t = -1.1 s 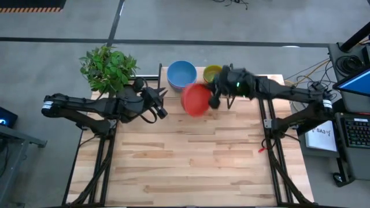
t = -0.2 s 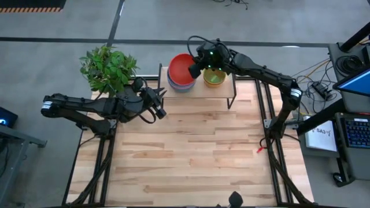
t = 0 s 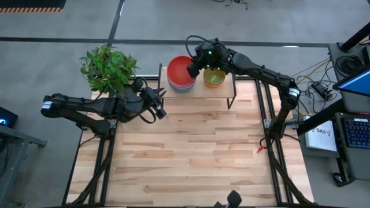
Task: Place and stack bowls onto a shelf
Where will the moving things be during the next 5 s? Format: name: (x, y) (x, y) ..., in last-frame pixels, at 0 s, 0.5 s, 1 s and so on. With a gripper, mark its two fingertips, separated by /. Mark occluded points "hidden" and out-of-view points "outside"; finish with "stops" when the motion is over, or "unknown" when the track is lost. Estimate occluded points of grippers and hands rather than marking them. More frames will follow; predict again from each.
robot's left gripper: (165, 88)/(166, 90) (165, 88)/(166, 90) (165, 90)/(167, 91) (166, 90)/(167, 92) (169, 99)/(170, 101) (161, 115)/(162, 117) (150, 112)/(151, 114) (150, 116)/(150, 118) (149, 123)/(149, 125) (152, 125)/(152, 127) (155, 127)/(155, 129)
robot's right gripper: (192, 58)/(194, 57) (193, 59)/(195, 56) (196, 62)/(196, 62) (195, 59)/(195, 59) (197, 70)/(197, 70) (219, 97)/(219, 97) (233, 107)/(233, 107) (237, 113)/(237, 113) (235, 115)/(235, 115) stops

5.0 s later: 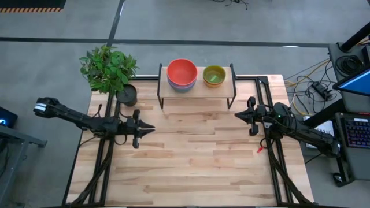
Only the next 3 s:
robot's left gripper: (155, 127)/(155, 129) (156, 129)/(156, 131) (157, 131)/(157, 133) (157, 132)/(158, 134) stops

